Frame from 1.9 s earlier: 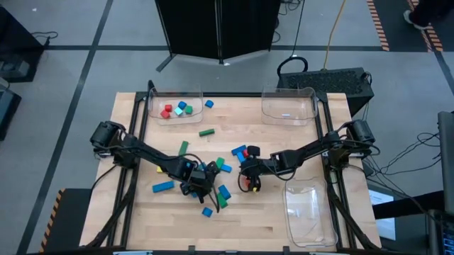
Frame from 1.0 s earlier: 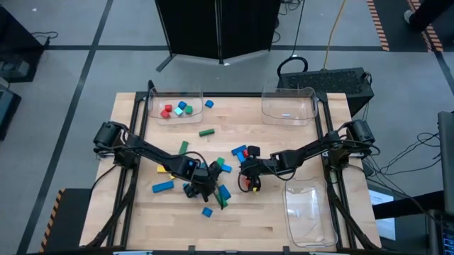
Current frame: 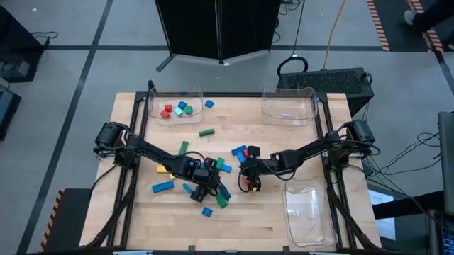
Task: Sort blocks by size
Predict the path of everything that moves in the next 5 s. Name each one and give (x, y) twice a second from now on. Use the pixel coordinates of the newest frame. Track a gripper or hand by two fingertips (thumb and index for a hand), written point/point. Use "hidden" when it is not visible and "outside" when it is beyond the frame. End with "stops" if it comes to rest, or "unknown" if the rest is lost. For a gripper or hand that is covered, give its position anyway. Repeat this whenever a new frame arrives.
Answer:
green cube: hidden hidden hidden hidden (192, 105) hidden hidden (182, 105) stops
robot's left gripper: (216, 177)/(211, 189) (215, 179)/(212, 187) (213, 164)/(211, 172) (202, 124)/(205, 132) (186, 97)/(192, 102) (178, 95)/(184, 98) (177, 103)/(183, 106) (175, 105)/(181, 108) (173, 105)/(181, 110) (176, 105)/(184, 110) (187, 138)/(192, 147)

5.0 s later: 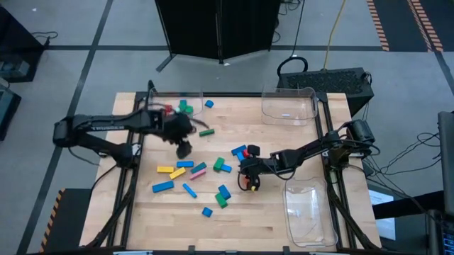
robot's left gripper: (187, 138)/(192, 147) (206, 170)/(203, 183) (214, 196)/(208, 208) (212, 206)/(206, 218) (210, 206)/(205, 218) (210, 208)/(206, 217) (211, 208)/(207, 215) (213, 190)/(211, 197) (207, 146)/(207, 153) (194, 109)/(198, 115) (174, 95)/(179, 98)

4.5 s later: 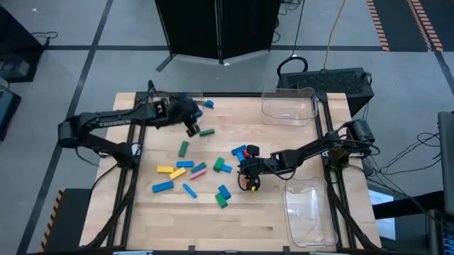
hand on the right: outside outside outside outside outside outside outside outside (226, 251)/(233, 240) (231, 250)/(240, 240) (231, 246)/(242, 230)
robot's left gripper: (194, 109)/(198, 115) (174, 95)/(179, 98) (169, 102)/(174, 104) (169, 104)/(176, 107) (171, 98)/(179, 102) (187, 98)/(194, 105) (189, 105)/(195, 113) (182, 101)/(189, 108) (182, 101)/(189, 108) (175, 97)/(182, 104) (172, 94)/(180, 101)
robot's right gripper: (237, 171)/(238, 167) (237, 171)/(238, 167) (237, 171)/(238, 167) (238, 173)/(238, 168) (233, 171)/(233, 167) (228, 154)/(230, 150) (220, 125)/(222, 121) (217, 113)/(221, 106) (212, 110)/(215, 102) (210, 111)/(211, 104) (213, 96)/(213, 96)

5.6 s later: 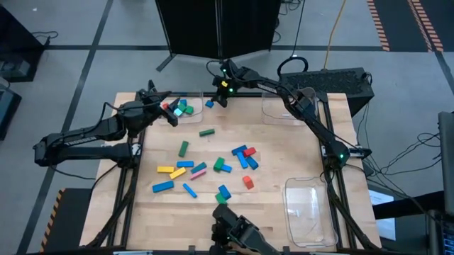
hand on the right: (230, 244)/(241, 228) (228, 248)/(239, 232) (226, 247)/(238, 229) (227, 246)/(240, 229) (232, 246)/(245, 230) (239, 246)/(251, 232) outside outside outside outside outside
robot's left gripper: (171, 91)/(180, 98) (175, 92)/(183, 98) (178, 88)/(187, 94) (178, 84)/(187, 90) (177, 80)/(186, 86) (183, 84)/(191, 90) (206, 87)/(211, 91) (215, 89)/(215, 89) (212, 97)/(212, 97) (204, 99)/(204, 99) (208, 97)/(208, 97)
robot's right gripper: (211, 100)/(211, 100) (211, 102)/(211, 102) (210, 101)/(210, 101) (209, 101)/(209, 101) (214, 104)/(214, 104) (221, 98)/(221, 98) (240, 79)/(240, 79) (252, 71)/(252, 71) stops

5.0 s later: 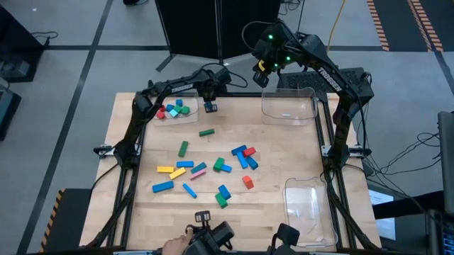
blue cube: (208, 106) (208, 115) (208, 125) (209, 126) (209, 128) (214, 135) (221, 146) (226, 153) stops
robot's left gripper: (208, 97)/(208, 97) (206, 100)/(206, 100) (207, 120)/(207, 120) (215, 121)/(215, 121) (207, 118)/(207, 118) (220, 140)/(220, 140) (225, 141)/(225, 141) (210, 129)/(210, 129) (201, 134)/(201, 134) (206, 139)/(206, 139) (210, 143)/(210, 143)
robot's right gripper: (253, 70)/(253, 70) (253, 69)/(253, 69) (253, 69)/(253, 69) (254, 71)/(254, 71) (254, 72)/(254, 72) (256, 78)/(256, 78) (257, 86)/(257, 86) (256, 92)/(256, 92) (250, 115)/(250, 115) (246, 137)/(246, 137) (238, 143)/(238, 143)

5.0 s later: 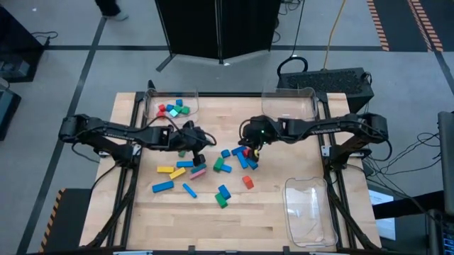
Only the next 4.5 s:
blue cube: (226, 153) (226, 153) (226, 153) (226, 153) (226, 153) (226, 153) (225, 154) (221, 154) (218, 155) (218, 158)
robot's left gripper: (210, 143)/(210, 143) (210, 147)/(210, 147) (208, 154)/(208, 154) (207, 155)/(207, 155) (207, 154)/(208, 158) (206, 153)/(207, 158) (208, 152)/(210, 158) (207, 149)/(211, 159) (211, 149)/(213, 159) (218, 154)/(217, 163)
robot's right gripper: (238, 143)/(238, 143) (238, 147)/(238, 147) (238, 149)/(238, 148) (227, 151)/(228, 143) (226, 155)/(225, 143) (227, 158)/(226, 147) (227, 156)/(227, 151) (225, 154)/(225, 149) (221, 160)/(220, 155) (221, 161)/(219, 156)

